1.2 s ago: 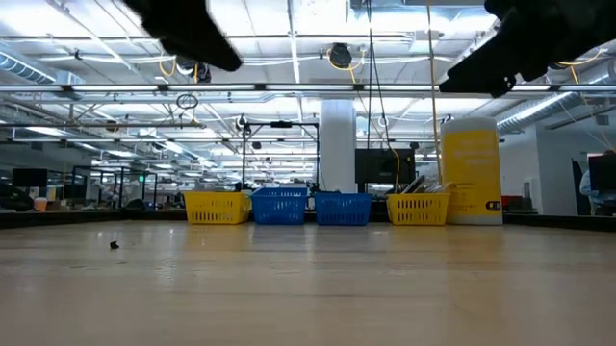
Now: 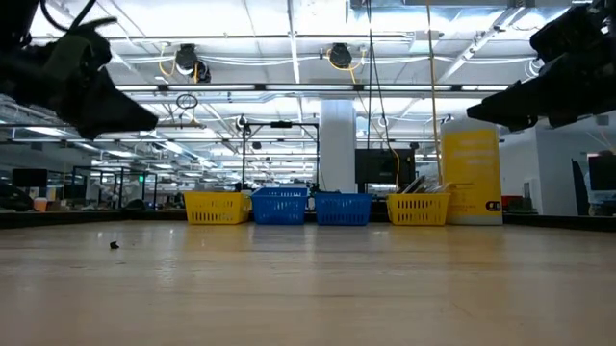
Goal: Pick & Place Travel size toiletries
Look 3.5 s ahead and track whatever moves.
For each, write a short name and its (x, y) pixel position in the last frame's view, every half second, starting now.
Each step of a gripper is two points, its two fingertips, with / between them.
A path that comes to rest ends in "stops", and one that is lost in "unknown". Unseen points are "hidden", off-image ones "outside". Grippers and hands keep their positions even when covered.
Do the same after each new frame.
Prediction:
robot's left gripper: (159, 122)/(159, 115) (146, 160)/(147, 154) stops
robot's right gripper: (489, 131)/(474, 135) (489, 132)/(474, 136) (473, 91)/(464, 102) (482, 38)/(475, 57) stops

